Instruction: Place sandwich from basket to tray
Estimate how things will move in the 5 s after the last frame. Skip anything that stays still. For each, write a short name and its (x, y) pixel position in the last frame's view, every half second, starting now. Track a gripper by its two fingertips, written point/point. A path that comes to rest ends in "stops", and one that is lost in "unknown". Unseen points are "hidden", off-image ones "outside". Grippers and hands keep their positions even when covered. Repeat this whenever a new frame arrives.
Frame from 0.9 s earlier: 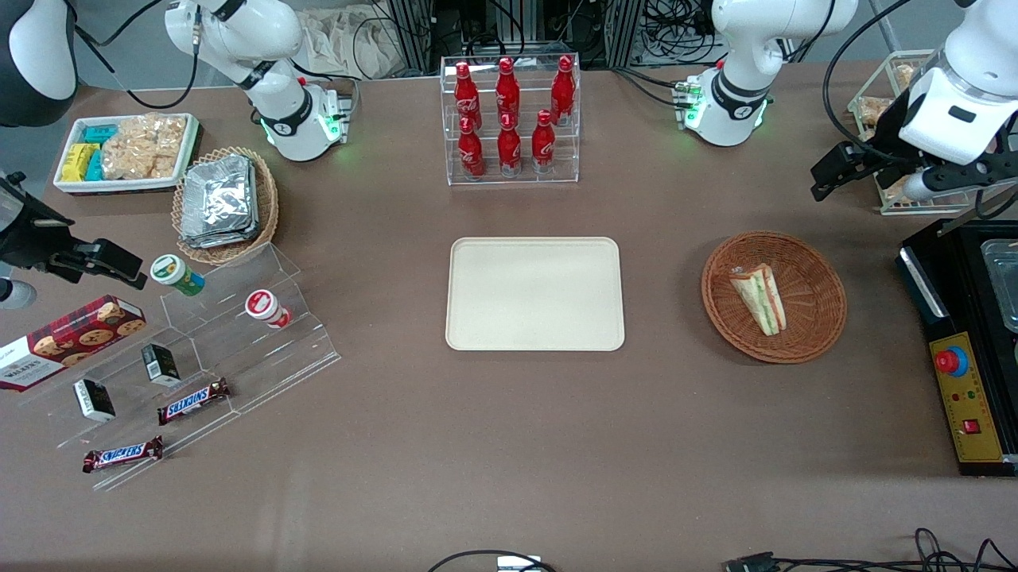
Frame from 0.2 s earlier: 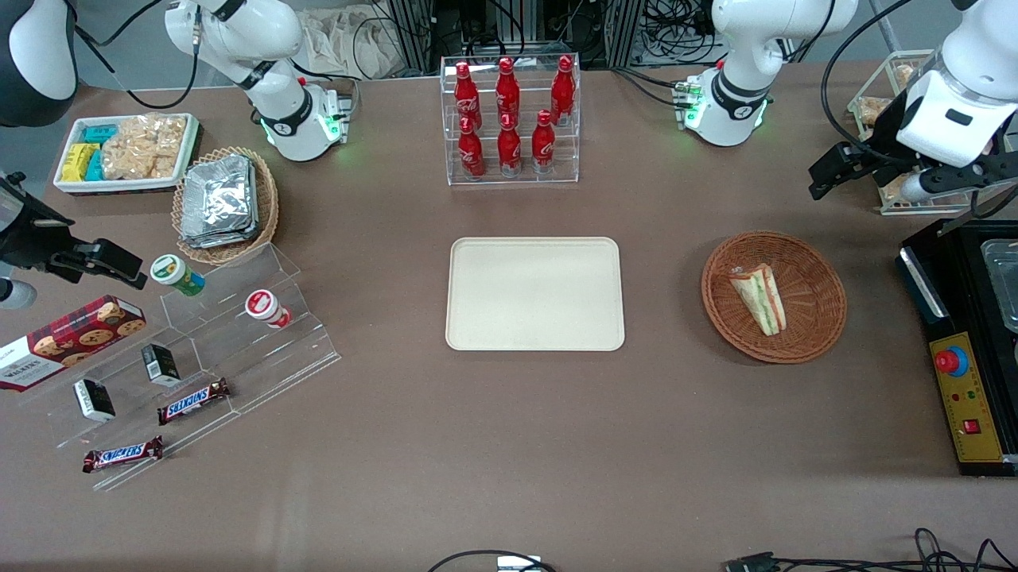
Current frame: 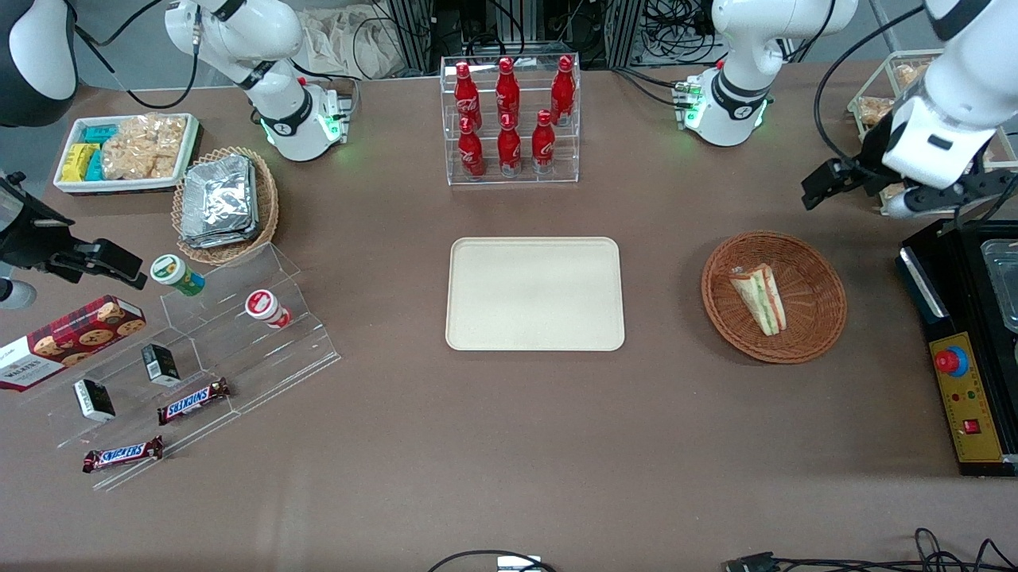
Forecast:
wrapped triangular sandwich: (760, 297) (760, 297) (760, 297) (760, 297) (775, 276) (797, 245) (818, 214) (679, 208) (623, 242) (606, 288) (600, 296)
gripper: (808, 206)/(864, 192) (787, 260)/(830, 245) (752, 293)/(790, 279) (748, 297)/(777, 285) (759, 293)/(772, 288) (810, 239)/(819, 236) (837, 189)/(850, 188) (661, 178)/(672, 176) (595, 216)/(605, 215) (592, 270)/(600, 269) (594, 287)/(602, 287)

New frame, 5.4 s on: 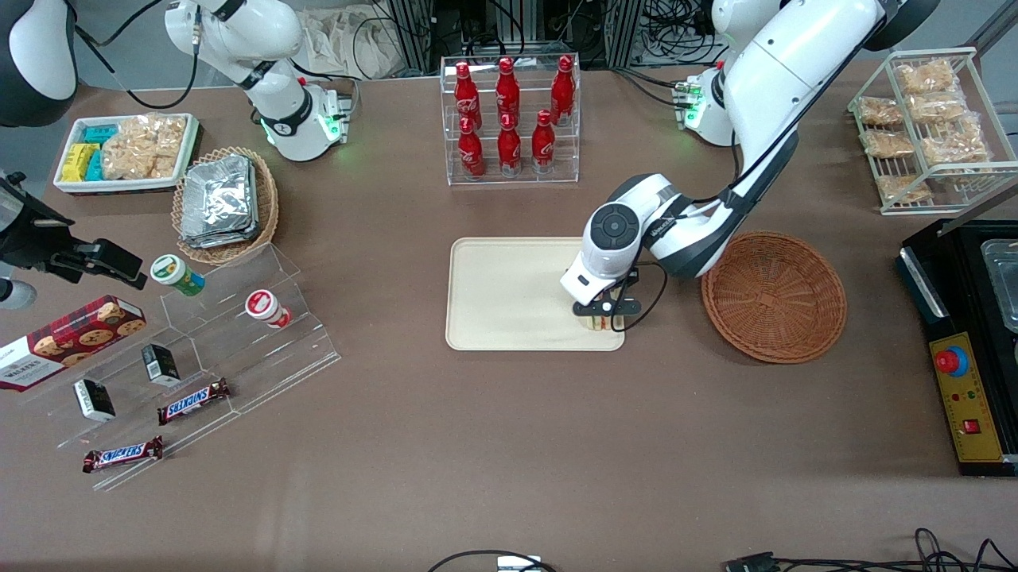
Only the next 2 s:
gripper: (588, 288)/(610, 287) (578, 288)/(619, 286) (587, 289)/(632, 282) (700, 256)/(759, 244) (844, 232)/(907, 223)

